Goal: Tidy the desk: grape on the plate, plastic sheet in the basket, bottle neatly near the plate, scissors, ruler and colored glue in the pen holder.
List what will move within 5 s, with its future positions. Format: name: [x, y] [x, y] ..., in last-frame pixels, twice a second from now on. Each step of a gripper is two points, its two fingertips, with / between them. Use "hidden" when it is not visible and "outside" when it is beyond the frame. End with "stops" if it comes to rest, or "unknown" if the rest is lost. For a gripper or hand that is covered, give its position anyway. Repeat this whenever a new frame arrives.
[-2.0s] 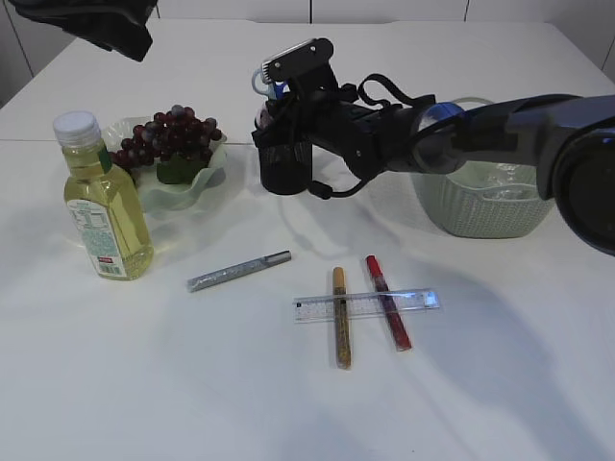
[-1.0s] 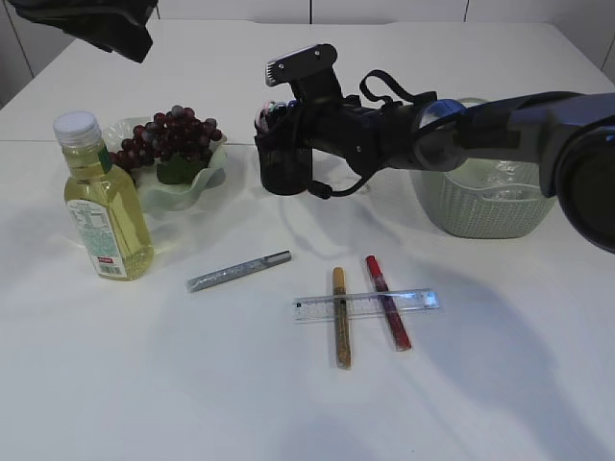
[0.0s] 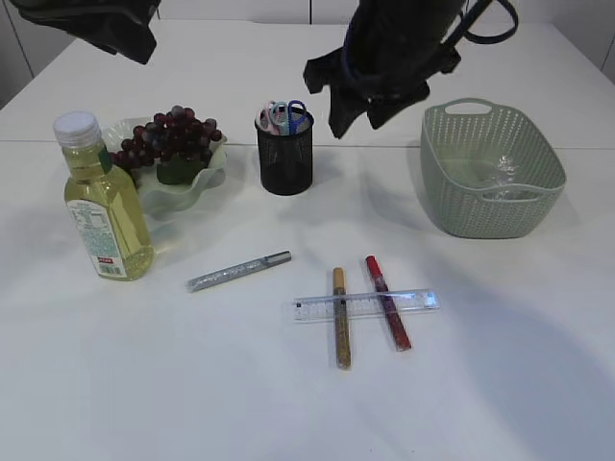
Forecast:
robot's left gripper: [117, 39]/[142, 47] [106, 66]/[130, 74] [111, 81]/[136, 91] [196, 142]/[215, 158] [294, 214]/[309, 241] [344, 265]/[355, 291] [366, 263]/[381, 295] [360, 271]/[373, 305] [358, 281]/[370, 315] [362, 284]/[374, 317] [364, 290]/[372, 312]
robot's right gripper: [335, 135]/[369, 128] [353, 154]/[397, 144] [395, 194]/[441, 181] [541, 247]/[597, 233] outside outside outside stops

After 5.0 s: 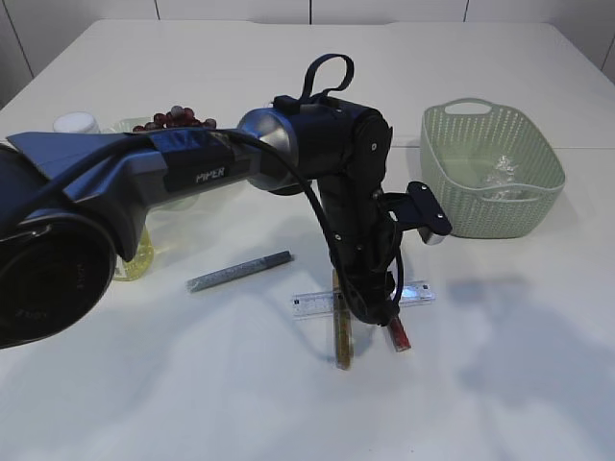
clear plastic ruler: [363, 300] [358, 304] [363, 281] [364, 255] [352, 208] [333, 151] [348, 89] [382, 25] hidden [449, 21] [445, 29]
robot's left gripper: [364, 290]/[372, 312] [358, 298]/[365, 317] [370, 275]/[378, 293] [362, 241]/[379, 255] [350, 210]/[372, 216] [315, 136]/[338, 142] [336, 95]/[361, 100] [377, 2]/[404, 4] outside outside [463, 9]/[487, 14]

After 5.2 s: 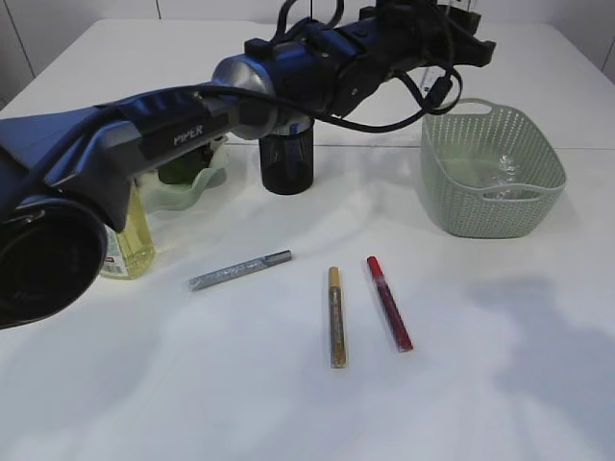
clear plastic ruler: [443, 34] [455, 50] [466, 54] [451, 34] [425, 4] [339, 2] [292, 6] [306, 23] [307, 32] [299, 51] [288, 54]
robot's left gripper: [447, 9]/[470, 14] [452, 24]/[474, 31] [462, 41]/[485, 47] [467, 32]/[492, 35] outside outside outside [308, 8]/[329, 11] [304, 20]/[325, 24] [289, 29]/[309, 31] [282, 24]/[301, 26]

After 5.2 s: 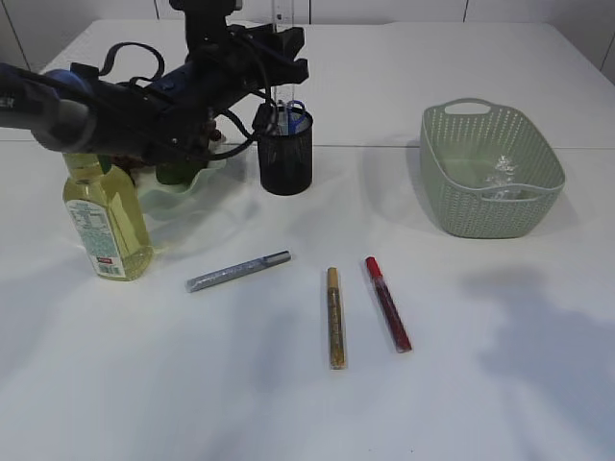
clear plastic ruler: [283, 56] [293, 51] [296, 62] [295, 72] [294, 81] [292, 97] [288, 131] stops
robot's left gripper: [281, 31]/[300, 34] [290, 47]/[309, 49] [294, 60]/[312, 64] [292, 77]/[309, 81] [291, 83]/[308, 87] [290, 85]/[309, 90] [286, 89]/[311, 95] [269, 44]/[297, 50] [241, 28]/[275, 34] [167, 110]/[197, 115] [200, 153]/[217, 168]
robot's right gripper: outside outside outside outside outside outside outside outside outside [608, 287]/outside [574, 327]/outside

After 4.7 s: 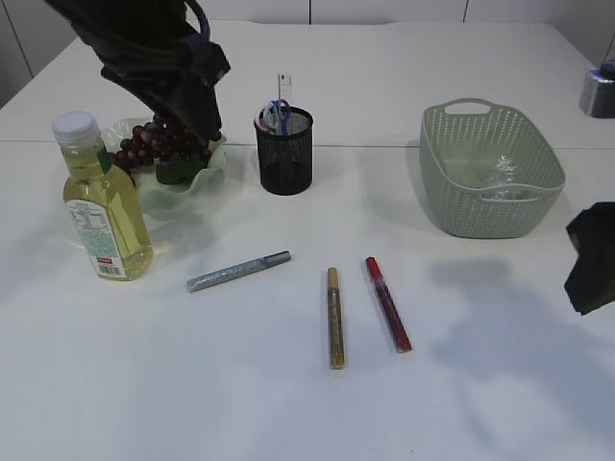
silver glitter glue pen: [239, 271] [239, 271] [239, 271] [239, 271] [239, 271] [239, 271] [239, 271] [239, 271] [249, 258] [282, 258] [301, 244]
robot's left gripper: [182, 119]/[206, 129] [221, 192]/[233, 208] [231, 246]/[241, 261] [240, 251]/[250, 265] [233, 250]/[242, 264] [236, 258]/[244, 270] [235, 268]/[243, 281] [236, 273]/[238, 277] [244, 264]/[247, 267] [277, 257]/[282, 259] [308, 261]/[313, 263]
robot's right gripper: [583, 300]/outside [574, 331]/outside [571, 334]/outside stops

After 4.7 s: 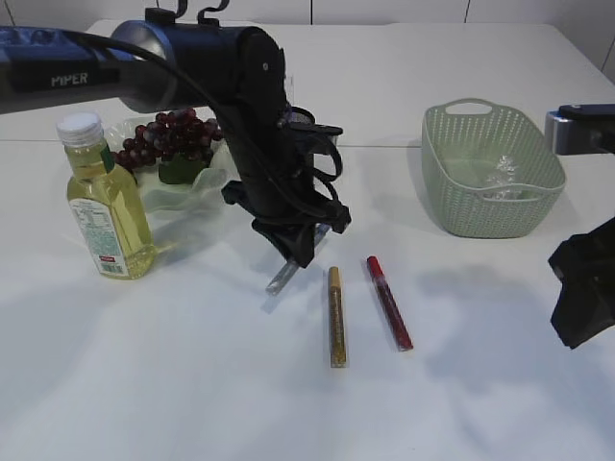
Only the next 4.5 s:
silver glitter glue pen: [298, 258] [304, 229] [323, 99] [307, 57] [298, 48] [295, 64] [291, 86] [292, 113] [291, 138] [291, 138]
robot's left gripper: [299, 257]/[304, 259] [306, 231]/[312, 232] [324, 109]/[330, 110] [299, 56]/[304, 56] [300, 46]/[306, 47] [300, 76]/[305, 77] [293, 94]/[298, 95] [294, 103]/[300, 104] [287, 102]/[306, 106] [280, 81]/[300, 84]
robot's right gripper: [570, 336]/outside [570, 336]/outside [570, 337]/outside [568, 338]/outside [568, 339]/outside [563, 340]/[613, 324] [562, 340]/[613, 324] [562, 340]/[613, 324] [561, 340]/[613, 324] [545, 327]/[597, 315]

